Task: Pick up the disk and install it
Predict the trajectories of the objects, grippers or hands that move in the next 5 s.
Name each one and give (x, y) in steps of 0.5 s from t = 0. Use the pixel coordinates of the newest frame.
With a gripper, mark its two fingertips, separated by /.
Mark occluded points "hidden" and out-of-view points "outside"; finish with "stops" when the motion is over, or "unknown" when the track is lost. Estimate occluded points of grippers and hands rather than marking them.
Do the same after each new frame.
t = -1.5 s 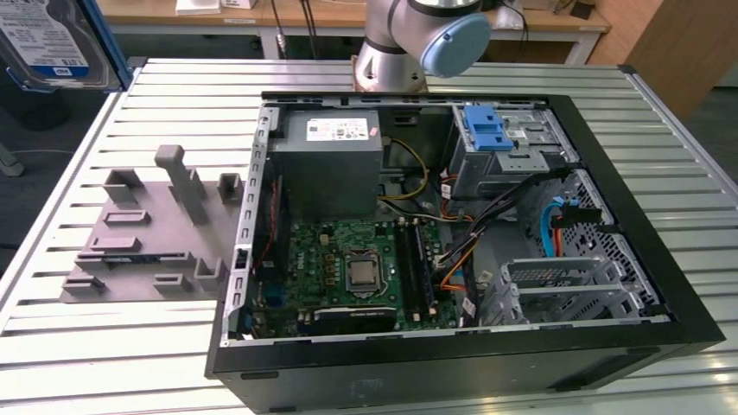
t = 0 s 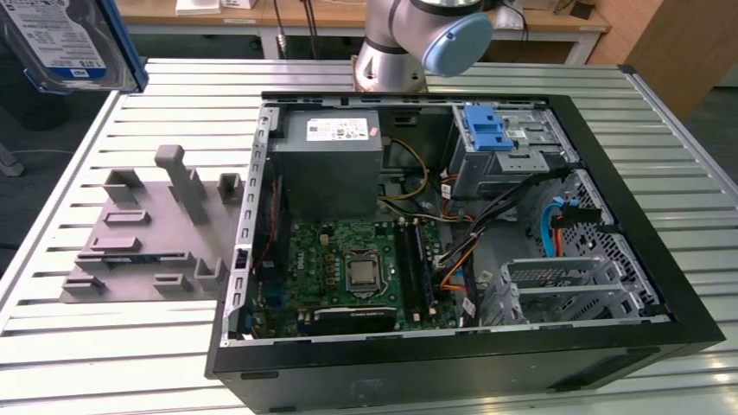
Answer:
hard disk in blue caddy: (55, 18) (63, 19) (70, 20) (77, 21) (84, 22) (88, 28) (92, 34) (96, 40) (107, 41) (121, 41) (134, 41)
black Robotiq gripper: outside outside outside outside outside outside outside (22, 12)/(30, 3) (35, 13)/(43, 5) (52, 13)/(59, 5) (69, 13)/(76, 5)

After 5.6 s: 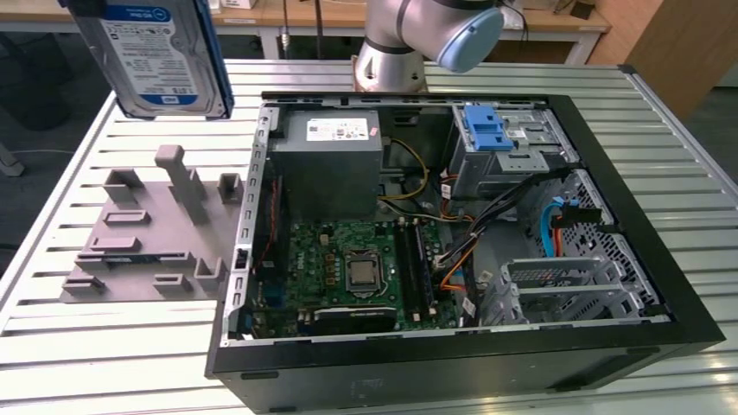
hard disk in blue caddy: (151, 41) (164, 41) (175, 43) (183, 46) (191, 50) (199, 53) (211, 55) (227, 58) (242, 60) (257, 62) (270, 65)
black Robotiq gripper: (89, 13)/(95, 5) (104, 13)/(110, 5) (117, 15)/(122, 6) (125, 18)/(131, 9) (134, 22)/(139, 12) (143, 25)/(148, 15) (157, 28)/(162, 18) (175, 31)/(179, 21) (193, 34)/(197, 24) (210, 37)/(213, 27) (225, 41)/(228, 30)

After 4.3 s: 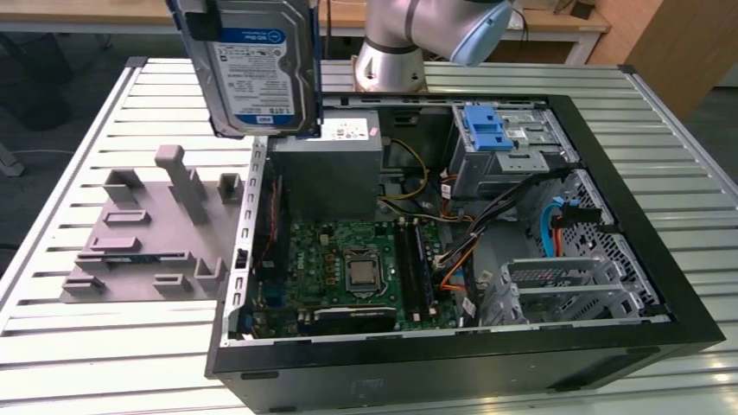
hard disk in blue caddy: (251, 61) (265, 64) (278, 67) (291, 70) (306, 74) (326, 77) (351, 77) (372, 77) (384, 78) (396, 78) (400, 78)
black Robotiq gripper: (204, 36)/(208, 25) (219, 39)/(222, 29) (233, 43)/(236, 32) (248, 47)/(250, 35) (263, 51)/(265, 39) (285, 55)/(286, 43) (310, 56)/(311, 44) (333, 57)/(335, 45) (346, 58)/(347, 46) (359, 58)/(359, 47) (364, 59)/(364, 47)

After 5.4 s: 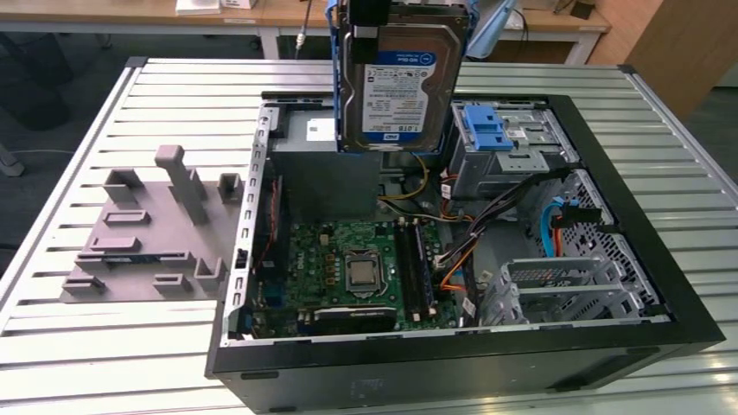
hard disk in blue caddy: (400, 78) (400, 81) (402, 88) (405, 100) (407, 111) (421, 112) (431, 118) (435, 131) (441, 143) (455, 147) (469, 151)
black Robotiq gripper: (364, 59)/(364, 47) (364, 62)/(364, 50) (365, 69)/(365, 57) (367, 82)/(367, 70) (369, 93)/(369, 81) (384, 95)/(383, 82) (394, 101)/(393, 88) (398, 116)/(396, 102) (403, 128)/(402, 114) (418, 133)/(417, 119) (434, 138)/(431, 124)

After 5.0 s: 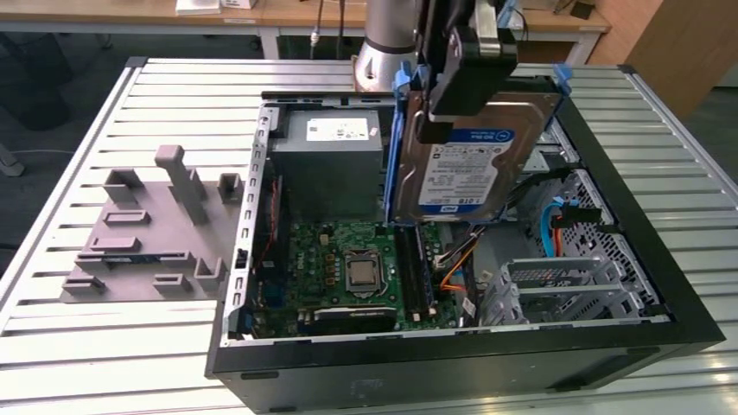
hard disk in blue caddy: (469, 151) (474, 166) (480, 180) (488, 184) (499, 188) (510, 201) (529, 208) (552, 210) (568, 210) (575, 210) (582, 211)
black Robotiq gripper: (434, 138)/(431, 124) (437, 156)/(434, 141) (440, 171)/(438, 156) (450, 176)/(447, 159) (462, 180)/(459, 164) (472, 194)/(468, 177) (493, 201)/(487, 184) (519, 203)/(514, 186) (538, 204)/(531, 187) (545, 204)/(538, 187) (552, 205)/(545, 188)

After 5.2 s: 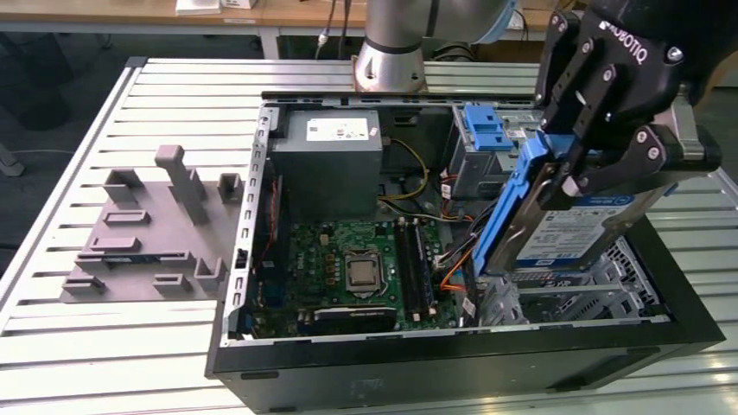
hard disk in blue caddy: (585, 211) (592, 212) (598, 213) (606, 214) (612, 215) (618, 217) (622, 219) (619, 222) stops
black Robotiq gripper: (555, 205)/(548, 188) (563, 206)/(556, 189) (572, 207)/(564, 190) (581, 208)/(573, 191) (589, 210)/(581, 192) (596, 211)/(588, 194) (601, 213)/(593, 196) (599, 216)/(591, 199) (598, 218)/(590, 201) stops

